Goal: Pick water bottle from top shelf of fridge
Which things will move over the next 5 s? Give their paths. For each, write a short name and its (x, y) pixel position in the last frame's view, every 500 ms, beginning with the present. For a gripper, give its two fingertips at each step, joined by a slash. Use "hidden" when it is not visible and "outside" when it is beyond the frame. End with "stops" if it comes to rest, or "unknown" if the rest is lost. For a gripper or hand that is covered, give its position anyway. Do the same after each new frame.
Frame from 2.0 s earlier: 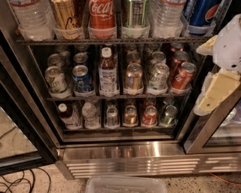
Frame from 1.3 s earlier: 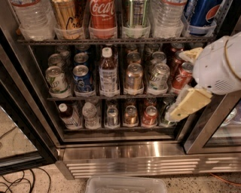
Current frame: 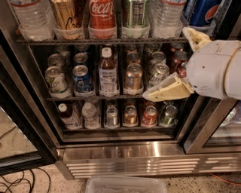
robot gripper: (144, 96)/(185, 30) (143, 88)/(189, 28) (142, 80)/(193, 26) (152, 69)/(212, 26) (173, 64)/(234, 33) (179, 67)/(239, 41) (156, 70)/(223, 46) (147, 61)/(217, 40) (137, 54)/(209, 31) (132, 54)/(201, 27) (131, 51)/(200, 22)

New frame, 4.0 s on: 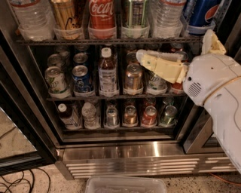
robot gripper: (137, 54)/(209, 31) (132, 54)/(201, 27) (131, 51)/(200, 22) (134, 40)/(194, 16) (135, 33)/(189, 13) (135, 28)/(184, 12) (141, 24)/(190, 12) (147, 22)/(193, 12) (149, 20)/(184, 13) (151, 19)/(178, 13) (149, 19)/(183, 12)

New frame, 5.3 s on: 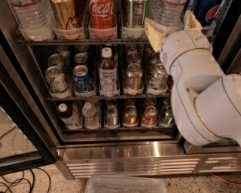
clear plastic water bottle: (171, 8) (171, 8) (171, 8) (171, 8) (171, 8) (171, 8) (171, 8) (170, 8) (172, 8) (173, 6) (173, 0)
robot gripper: (146, 19)/(188, 12) (148, 17)/(190, 9) (149, 15)/(190, 8) (149, 15)/(189, 7) (149, 14)/(188, 7) (150, 13)/(187, 5) (152, 10)/(186, 3) (154, 8)/(184, 3) (156, 9)/(185, 5) (157, 7)/(186, 3) (157, 0)/(186, 0)

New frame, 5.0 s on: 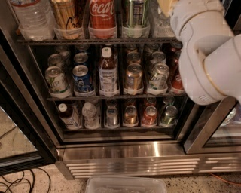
clear plastic water bottle: (173, 0) (169, 2) (165, 4) (141, 16) (117, 26) (122, 26) (139, 26) (195, 31) (207, 41) (198, 52) (189, 63)
robot gripper: (157, 0)/(186, 0) (151, 8)/(181, 2) (144, 15)/(175, 5) (119, 34)/(149, 19) (96, 45)/(126, 31) (100, 47)/(129, 31) (115, 54)/(145, 34) (166, 60)/(194, 41) (178, 68)/(205, 50) (171, 79)/(196, 61) (163, 89)/(187, 72)

